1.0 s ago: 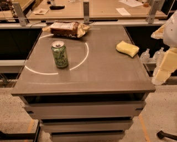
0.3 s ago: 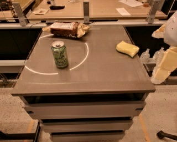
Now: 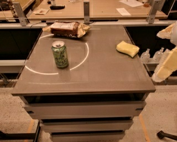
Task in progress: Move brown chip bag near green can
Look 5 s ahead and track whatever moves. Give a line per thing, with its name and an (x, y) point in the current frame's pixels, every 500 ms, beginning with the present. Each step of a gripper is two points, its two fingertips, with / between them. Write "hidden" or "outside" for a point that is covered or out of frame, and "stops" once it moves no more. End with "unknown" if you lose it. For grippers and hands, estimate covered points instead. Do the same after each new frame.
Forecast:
robot gripper: (155, 80)/(158, 35) (145, 70)/(155, 31) (130, 56)/(145, 24) (116, 50)/(132, 19) (110, 50)/(126, 20) (105, 50)/(122, 21) (98, 49)/(117, 23) (91, 47)/(112, 24) (85, 45)/(106, 26) (80, 44)/(99, 26) (74, 42)/(92, 26)

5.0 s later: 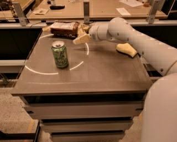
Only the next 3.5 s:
brown chip bag: (67, 30) (67, 30) (66, 29) (60, 29) (58, 28) (63, 30) (69, 32) (73, 33)
robot gripper: (74, 42)/(92, 26) (69, 41)/(85, 26) (66, 39)/(79, 26) (65, 33)/(73, 24) (66, 28)/(71, 23) (73, 29)/(77, 24) (79, 29)/(83, 25) (83, 29)/(87, 26)

